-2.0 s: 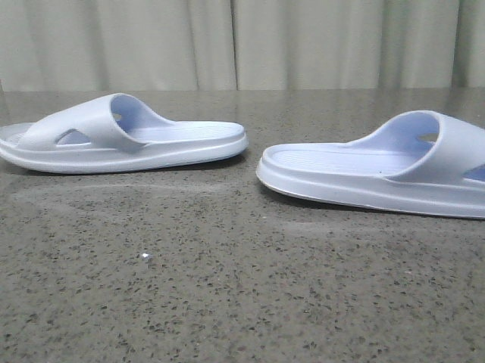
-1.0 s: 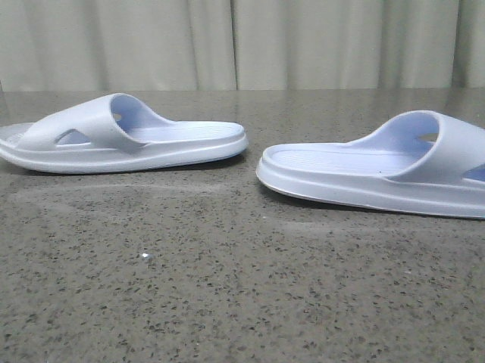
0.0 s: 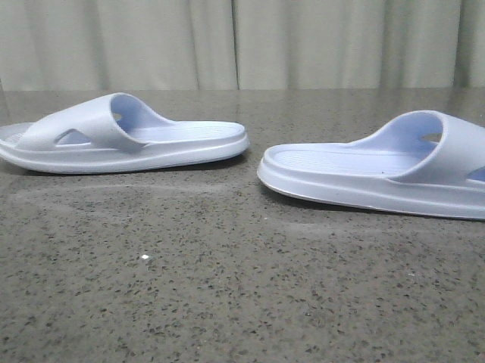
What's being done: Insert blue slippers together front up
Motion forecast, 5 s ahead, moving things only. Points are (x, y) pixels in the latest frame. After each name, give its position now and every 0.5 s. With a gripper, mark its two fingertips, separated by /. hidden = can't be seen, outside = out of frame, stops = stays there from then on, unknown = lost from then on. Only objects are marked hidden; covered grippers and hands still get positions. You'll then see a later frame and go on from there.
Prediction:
light blue slipper: (123, 138) (123, 138) (123, 138) (123, 138) (123, 138) (123, 138) (123, 138) (125, 137) (88, 120) (94, 90) (112, 98)
light blue slipper: (396, 170) (396, 170) (396, 170) (396, 170) (393, 170) (389, 169) (388, 169) (388, 169) (374, 131) (339, 34) (301, 52)
left gripper: outside outside outside outside outside outside (35, 117)/(9, 165) (31, 123)/(15, 151) outside outside outside

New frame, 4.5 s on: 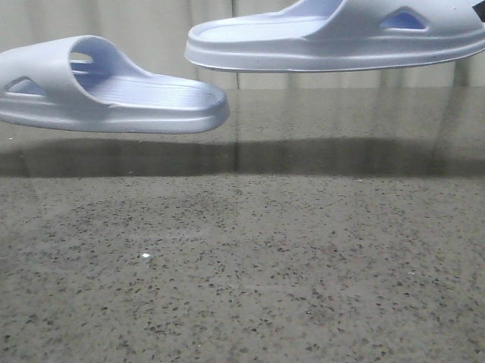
light blue slipper: (94, 90) (112, 98) (130, 106) (145, 113) (148, 118) (150, 124) (152, 131) (154, 138) stops
light blue slipper: (339, 34) (301, 52) (263, 70) (233, 86) (235, 95) (236, 102) (232, 102) (227, 102) (232, 108) stops
left gripper: outside outside outside (56, 67)/(36, 88) (56, 75)/(36, 96) (56, 82)/(36, 103) outside outside outside outside outside
right gripper: outside outside outside (337, 68)/(356, 80) (359, 50)/(372, 71) (376, 36)/(385, 64) outside outside outside outside outside

